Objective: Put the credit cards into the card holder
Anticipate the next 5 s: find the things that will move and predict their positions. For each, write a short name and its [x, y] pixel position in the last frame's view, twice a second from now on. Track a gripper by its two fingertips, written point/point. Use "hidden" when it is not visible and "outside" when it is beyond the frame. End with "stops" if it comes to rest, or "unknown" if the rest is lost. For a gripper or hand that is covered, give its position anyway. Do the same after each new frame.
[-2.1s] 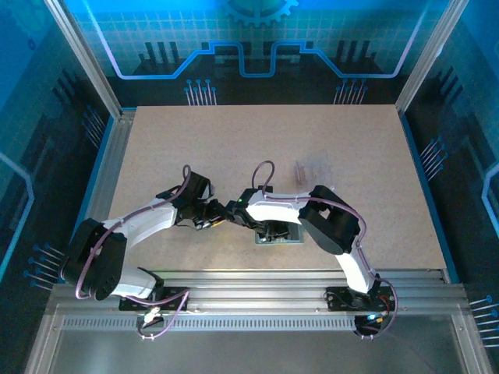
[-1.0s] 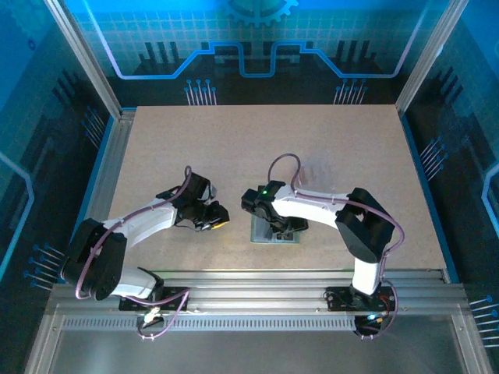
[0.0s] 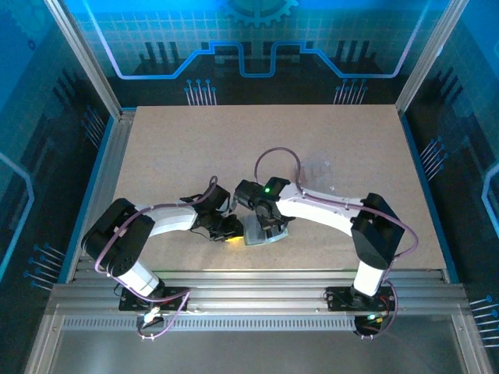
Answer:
green card holder: [264, 228] [255, 229] [254, 229] [254, 229] [252, 230] [249, 230] [249, 230] [249, 229] [249, 229] [259, 227] [274, 223]
robot's left gripper: [239, 233]/[242, 232] [238, 234]/[242, 232] [216, 237]/[221, 235] [203, 234]/[209, 231] [228, 211]/[233, 209] [240, 212]/[244, 211] [243, 211]/[246, 210] [235, 222]/[238, 221] [232, 227]/[236, 226] [233, 230]/[236, 230] [233, 231]/[236, 230]
robot's right gripper: [280, 216]/[280, 216] [241, 220]/[242, 220] [226, 225]/[233, 225] [230, 208]/[244, 207] [263, 222]/[272, 222] [252, 228]/[266, 227] [252, 229]/[267, 227] [252, 229]/[266, 227] [252, 229]/[266, 227] [250, 228]/[265, 228] [243, 229]/[246, 229]

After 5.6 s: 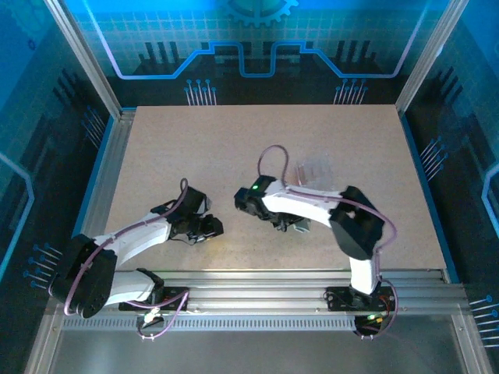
green card holder: [293, 218] [275, 229] stops
robot's left gripper: [214, 230]/[219, 228] [208, 228]/[215, 225] [244, 221]/[253, 220] [250, 230]/[260, 230] [250, 230]/[259, 230] [250, 230]/[259, 230] [250, 230]/[259, 231] [250, 230]/[259, 231] [250, 230]/[259, 231] [250, 230]/[259, 230] [228, 205]/[246, 201]
robot's right gripper: [298, 215]/[301, 214] [250, 230]/[267, 223] [289, 221]/[299, 220] [287, 219]/[291, 220] [288, 217]/[294, 217] [290, 221]/[293, 221] [288, 219]/[288, 219] [277, 225]/[277, 225] [274, 226]/[274, 226] [273, 228]/[273, 228] [257, 214]/[273, 212]

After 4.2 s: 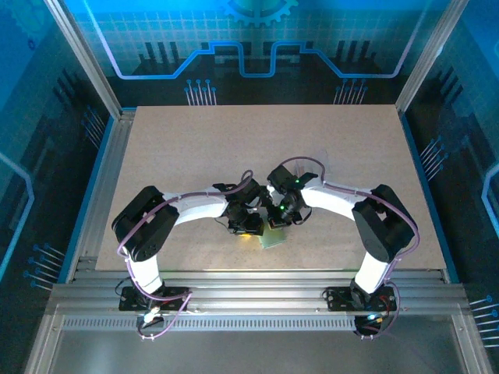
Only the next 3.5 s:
clear plastic bag: [316, 184] [316, 184] [316, 184] [316, 183] [315, 177] [313, 175] [302, 164] [302, 164]
robot's left gripper: [250, 230]/[259, 231] [250, 229]/[259, 230] [200, 182]/[223, 174] [145, 195]/[173, 184] [140, 186]/[167, 177] [149, 178]/[175, 172] [151, 174]/[177, 168] [156, 172]/[182, 169]
robot's right gripper: [274, 227]/[274, 227] [273, 228]/[273, 228] [246, 188]/[272, 184] [335, 180]/[366, 187] [343, 185]/[372, 190] [338, 181]/[366, 183] [328, 168]/[354, 168] [327, 167]/[353, 167]

